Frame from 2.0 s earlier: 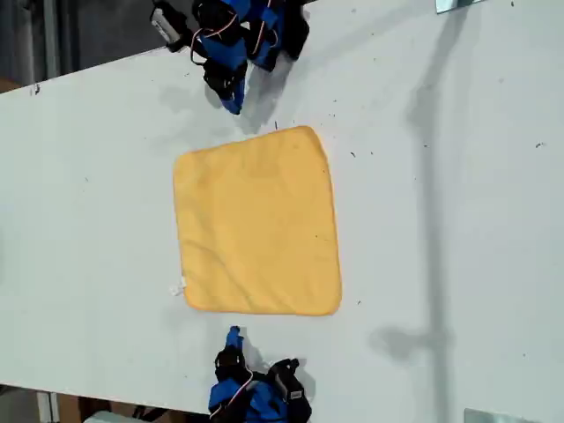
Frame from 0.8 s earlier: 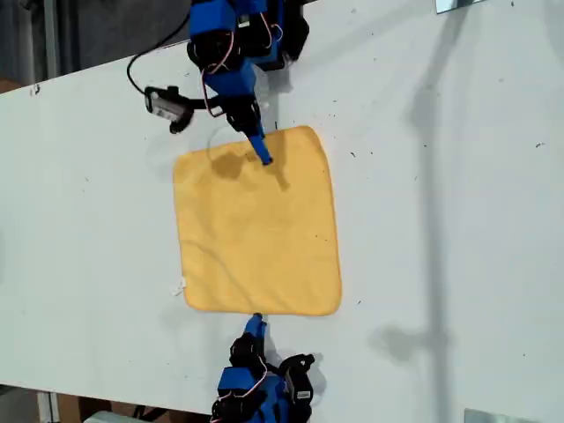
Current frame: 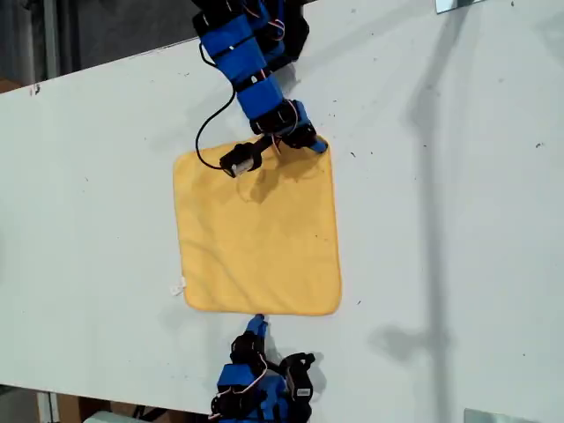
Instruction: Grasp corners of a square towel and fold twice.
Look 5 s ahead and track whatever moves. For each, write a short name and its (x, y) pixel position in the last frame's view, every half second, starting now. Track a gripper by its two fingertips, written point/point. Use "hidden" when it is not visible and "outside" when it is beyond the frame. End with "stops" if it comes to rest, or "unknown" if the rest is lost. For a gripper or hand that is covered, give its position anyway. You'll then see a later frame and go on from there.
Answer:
yellow square towel: (257, 226) (257, 226) (257, 226) (257, 226) (258, 226) (254, 224) (241, 223) (228, 223) (216, 226) (207, 226) (205, 226)
left gripper: (323, 149)/(314, 137) (318, 151)/(317, 142) (318, 151)/(317, 143) (318, 151)/(317, 143) (319, 150)/(318, 142) (308, 147)/(309, 140) (285, 140)/(286, 134) (249, 140)/(251, 135) (200, 156)/(202, 151) (168, 164)/(170, 160) (177, 160)/(179, 155)
right gripper: (260, 315)/(266, 323) (268, 319)/(273, 327) (309, 299)/(311, 313) (324, 300)/(332, 316) (334, 300)/(339, 309) (313, 291)/(315, 297) (282, 295)/(285, 301) (245, 301)/(248, 307) (198, 298)/(200, 304) (170, 300)/(172, 305) (182, 302)/(184, 307)

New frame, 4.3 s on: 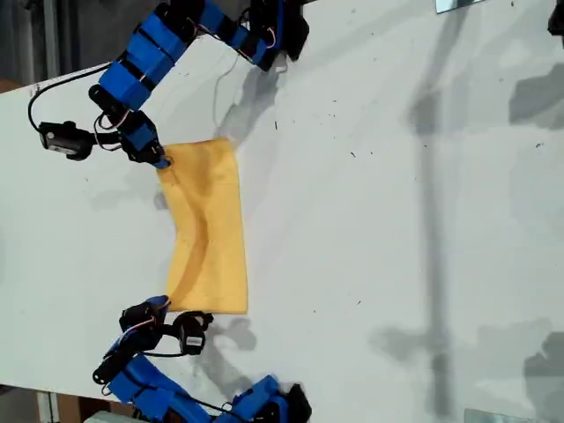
yellow square towel: (207, 226) (206, 226) (204, 226) (204, 226) (205, 226) (207, 228) (208, 233) stops
left gripper: (165, 166)/(167, 161) (174, 161)/(176, 157) (183, 157)/(185, 152) (197, 154)/(198, 148) (213, 154)/(213, 144) (217, 157)/(215, 137) (214, 157)/(213, 131) (212, 156)/(211, 127) (214, 158)/(212, 128) (216, 159)/(214, 129) (214, 164)/(211, 136)
right gripper: (167, 299)/(168, 304) (178, 301)/(180, 306) (189, 303)/(192, 309) (202, 304)/(205, 309) (213, 300)/(217, 308) (217, 300)/(221, 312) (222, 309)/(227, 322) (225, 316)/(230, 330) (224, 317)/(228, 332) (223, 318)/(226, 334) (226, 325)/(231, 340)

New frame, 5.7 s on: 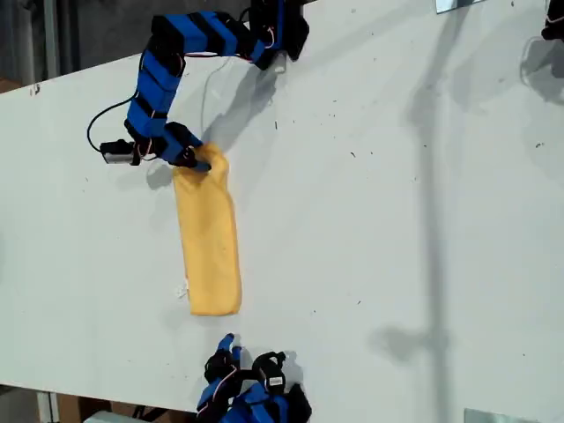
yellow square towel: (208, 229) (201, 191) (199, 174) (199, 184) (200, 199) (198, 205) (196, 212) (196, 215) stops
left gripper: (209, 168)/(204, 146) (203, 128)/(196, 113) (200, 110)/(195, 96) (180, 136)/(176, 124) (179, 179)/(174, 170) (186, 206)/(183, 199) (187, 225)/(186, 217) (195, 224)/(195, 216) (211, 193)/(213, 187) (227, 162)/(230, 158) (238, 137)/(242, 135)
right gripper: (232, 335)/(238, 347) (232, 334)/(238, 346) (232, 334)/(238, 346) (231, 333)/(238, 346) (233, 333)/(240, 346) (233, 333)/(240, 346) (232, 333)/(239, 346) (230, 332)/(238, 346) (229, 330)/(237, 343) (227, 327)/(236, 341) (232, 325)/(240, 336)

